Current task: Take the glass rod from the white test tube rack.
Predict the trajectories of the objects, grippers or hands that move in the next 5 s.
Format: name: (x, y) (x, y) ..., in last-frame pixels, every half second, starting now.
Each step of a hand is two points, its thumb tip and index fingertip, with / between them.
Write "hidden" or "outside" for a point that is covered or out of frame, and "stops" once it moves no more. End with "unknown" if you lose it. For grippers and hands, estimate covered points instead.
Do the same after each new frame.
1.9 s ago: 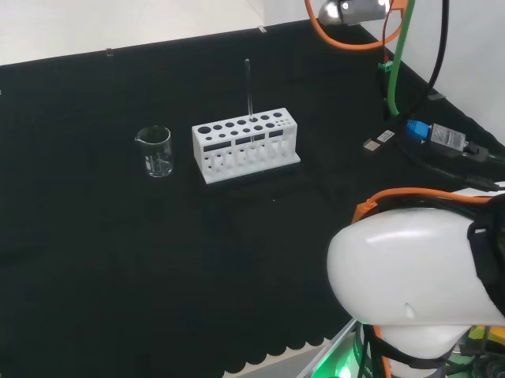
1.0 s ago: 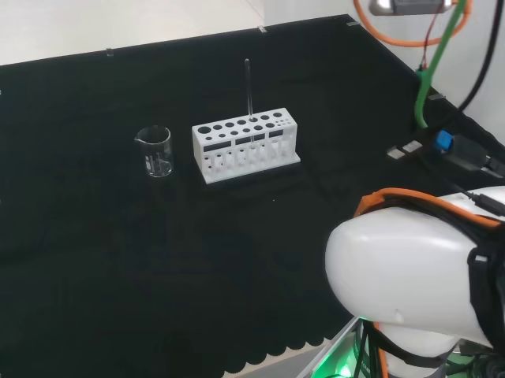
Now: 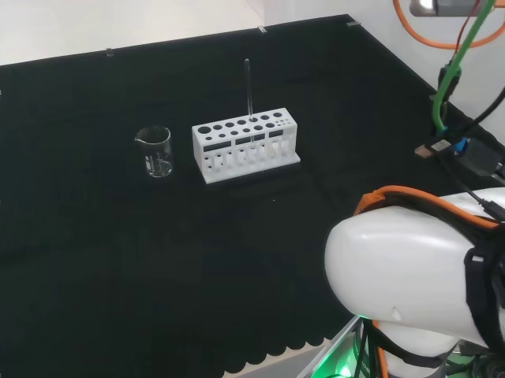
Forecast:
robot hand: outside outside outside outside outside (241, 21)/(247, 3) (234, 34)/(240, 12) (233, 43)/(239, 20) (232, 52)/(238, 29) (232, 59)/(238, 35) (232, 62)/(238, 39)

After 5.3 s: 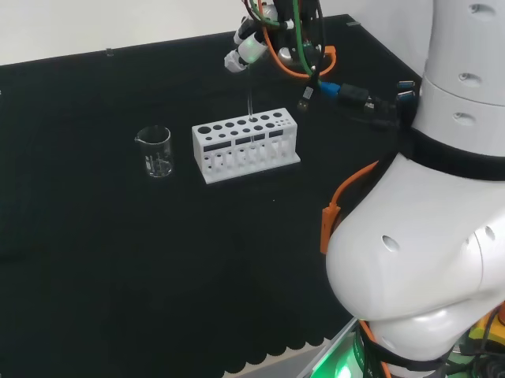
clear glass rod: (250, 106) (250, 106) (250, 106) (250, 106) (250, 106) (250, 106) (250, 106) (249, 106) (249, 99) (251, 86) (253, 66)
robot hand: (230, 65)/(238, 42) (228, 76)/(231, 54) (235, 76)/(236, 57) (241, 76)/(240, 61) (248, 76)/(245, 65) (248, 78)/(244, 66) (244, 77)/(240, 67) (243, 74)/(239, 64) (243, 68)/(240, 57) (246, 56)/(244, 44) (247, 34)/(246, 22)

